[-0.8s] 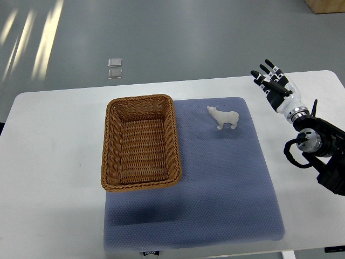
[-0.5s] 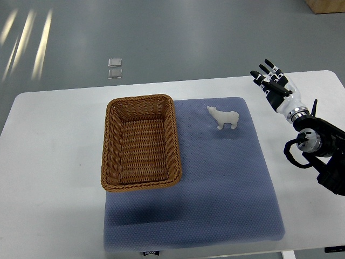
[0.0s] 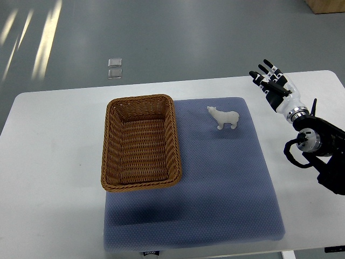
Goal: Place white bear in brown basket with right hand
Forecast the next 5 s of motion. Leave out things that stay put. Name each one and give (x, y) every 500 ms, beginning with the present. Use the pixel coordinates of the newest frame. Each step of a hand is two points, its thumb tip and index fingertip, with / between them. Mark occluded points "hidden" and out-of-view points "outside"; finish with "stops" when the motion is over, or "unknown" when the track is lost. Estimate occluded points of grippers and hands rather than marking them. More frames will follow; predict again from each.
white toy bear: (224, 117) (224, 117) (224, 117) (224, 117) (224, 117) (224, 117) (224, 117) (224, 117) (219, 109) (208, 94) (157, 97)
black and white robot hand: (261, 83)/(250, 73) (256, 87)/(243, 78) (238, 98)/(232, 74) (225, 109)/(221, 74) (230, 125)/(215, 92) (231, 129)/(216, 101) (227, 128)/(213, 104) (225, 124)/(216, 108) (221, 115)/(212, 100) (211, 100)/(202, 85) (163, 102)/(150, 89)

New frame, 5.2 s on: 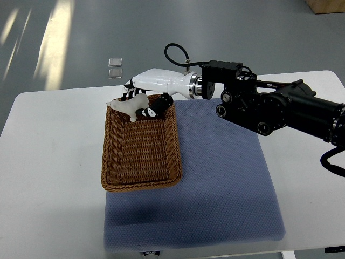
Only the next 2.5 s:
white toy bear: (130, 106) (135, 118) (140, 131) stops
black and white robot hand: (137, 112)/(122, 99) (149, 113)/(128, 90) (160, 113)/(133, 81) (205, 85)/(204, 55) (246, 78)/(237, 69) (249, 79)/(239, 70)

